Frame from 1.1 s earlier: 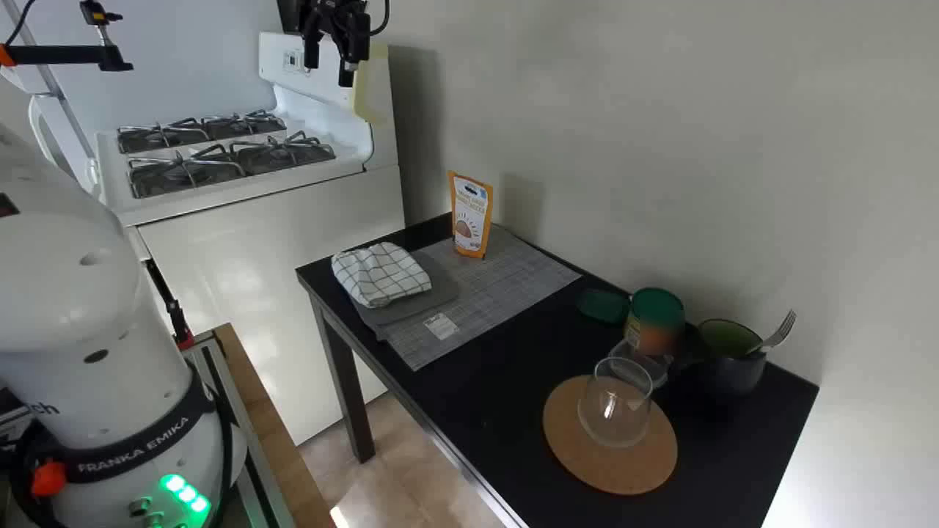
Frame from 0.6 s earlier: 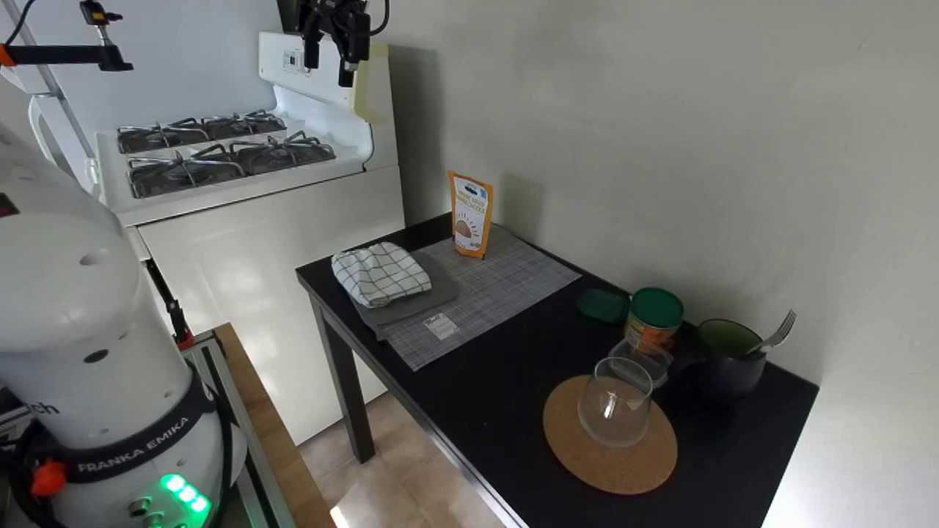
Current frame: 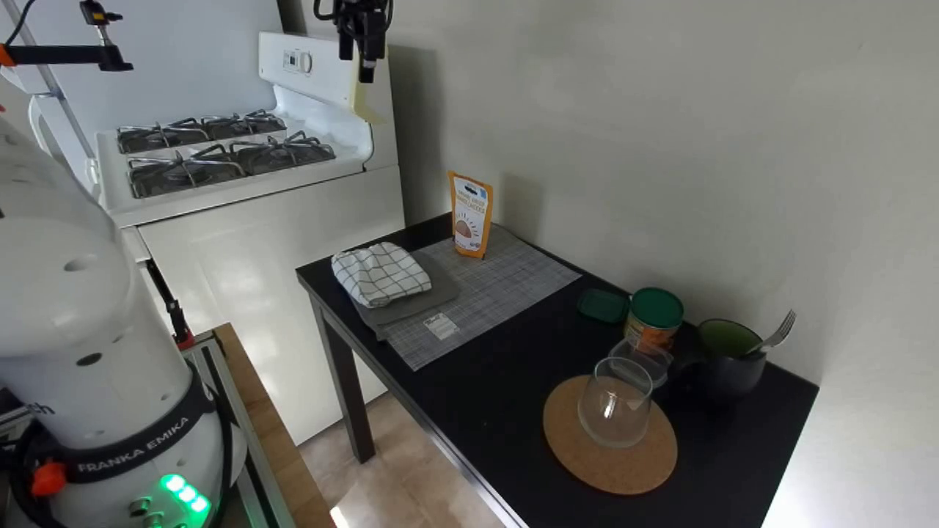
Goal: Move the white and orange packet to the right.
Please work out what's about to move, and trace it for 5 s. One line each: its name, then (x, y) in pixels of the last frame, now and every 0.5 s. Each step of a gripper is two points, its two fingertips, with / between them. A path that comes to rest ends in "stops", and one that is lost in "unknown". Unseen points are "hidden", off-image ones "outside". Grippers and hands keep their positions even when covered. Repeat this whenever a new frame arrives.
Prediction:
white and orange packet: (469, 216) (469, 216) (469, 216) (469, 216) (469, 216) (469, 216) (469, 216) (471, 216) (474, 216) (463, 205) (428, 180)
gripper: (367, 83)/(348, 62) (403, 93)/(400, 70) (423, 131)/(432, 110) (440, 163)/(458, 146) (457, 178)/(475, 162) (465, 181)/(481, 165) (466, 188)/(479, 172) (467, 188)/(476, 175) (471, 187)/(473, 183) (466, 184)/(467, 184) (428, 147)/(428, 147)

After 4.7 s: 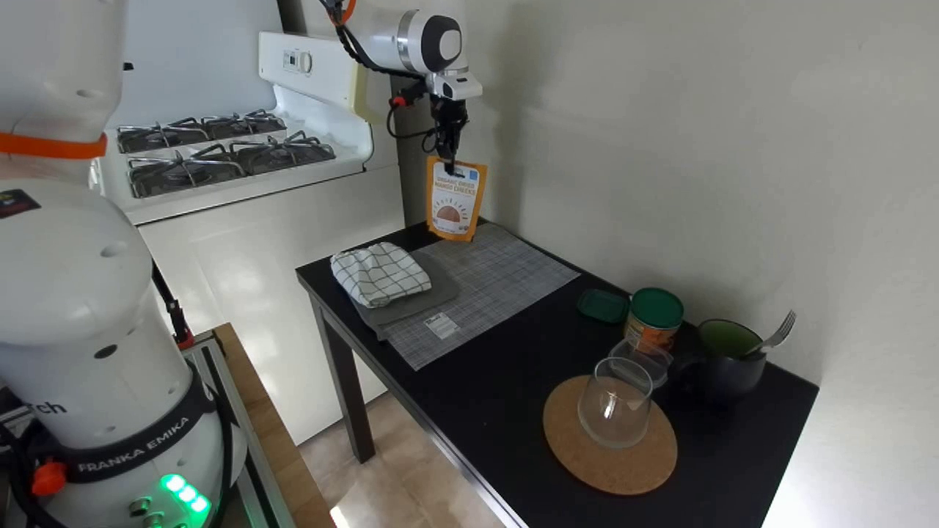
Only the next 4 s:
white and orange packet: (455, 199) (405, 163) (364, 151) (363, 170) (384, 198) (411, 226) (437, 255) (475, 276) (481, 298)
gripper: (450, 171)/(450, 171) (403, 129)/(403, 129) (353, 115)/(352, 114) (360, 132)/(359, 132) (365, 167)/(364, 167) (370, 177)/(369, 176) (422, 217)/(421, 216) (472, 241)/(471, 240) (471, 267)/(470, 266)

